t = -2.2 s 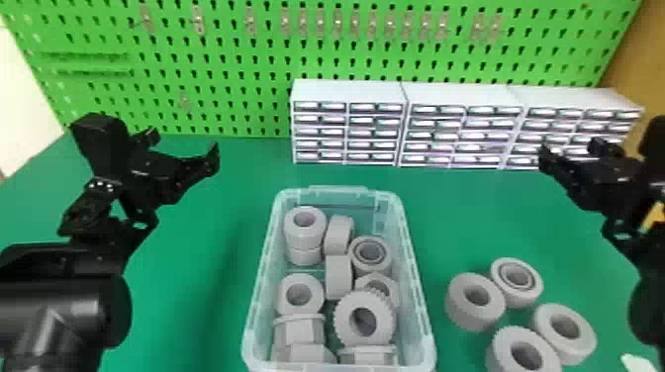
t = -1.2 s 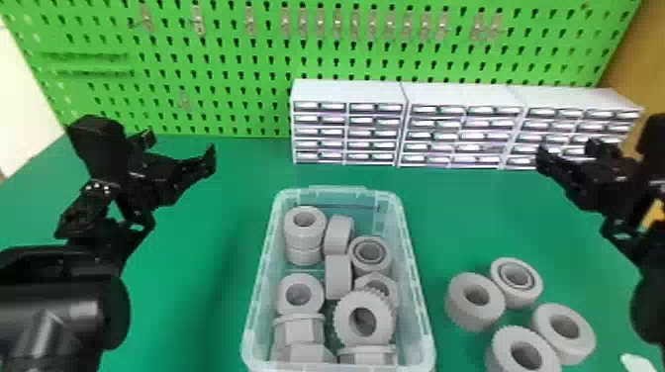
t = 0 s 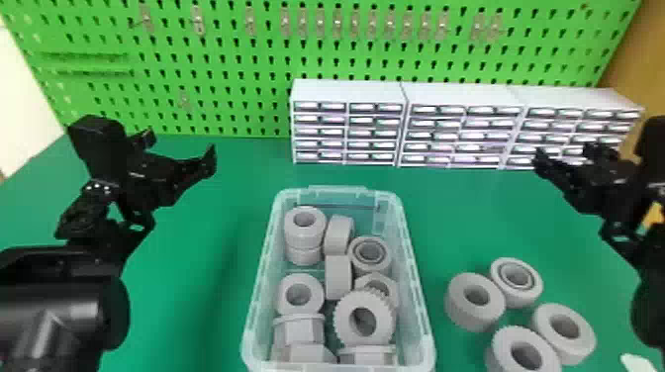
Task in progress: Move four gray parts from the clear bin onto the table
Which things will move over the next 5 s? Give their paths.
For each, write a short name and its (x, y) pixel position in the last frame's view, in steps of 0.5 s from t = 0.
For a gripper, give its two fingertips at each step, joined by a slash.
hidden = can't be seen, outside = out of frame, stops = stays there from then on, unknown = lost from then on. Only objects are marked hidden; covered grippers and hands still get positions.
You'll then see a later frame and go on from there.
robot's left gripper: (161, 133)/(216, 146) (161, 128)/(217, 140) (172, 126)/(230, 133) (177, 130)/(234, 135) (165, 127)/(224, 132) (155, 122)/(218, 129) stops

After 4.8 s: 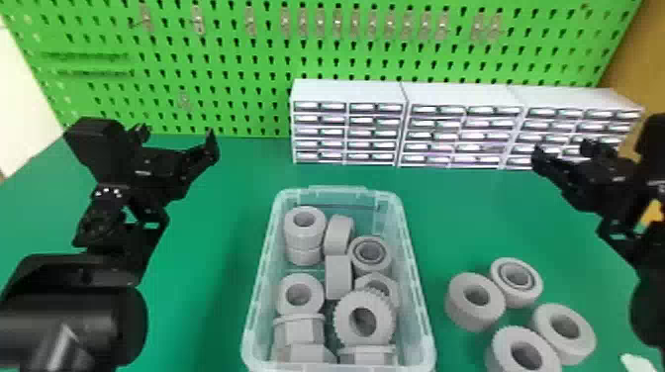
robot's left gripper: (154, 125)/(215, 131) (152, 124)/(214, 129) (147, 123)/(209, 128) (141, 120)/(204, 126) stops

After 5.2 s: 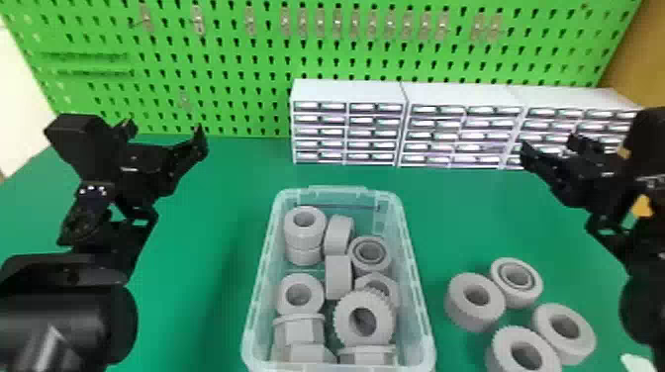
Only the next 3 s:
robot's left gripper: (140, 120)/(203, 125) (140, 120)/(203, 125) (144, 120)/(207, 125) (139, 122)/(202, 127) (140, 120)/(203, 125) (148, 128)/(210, 127) (157, 128)/(217, 127)

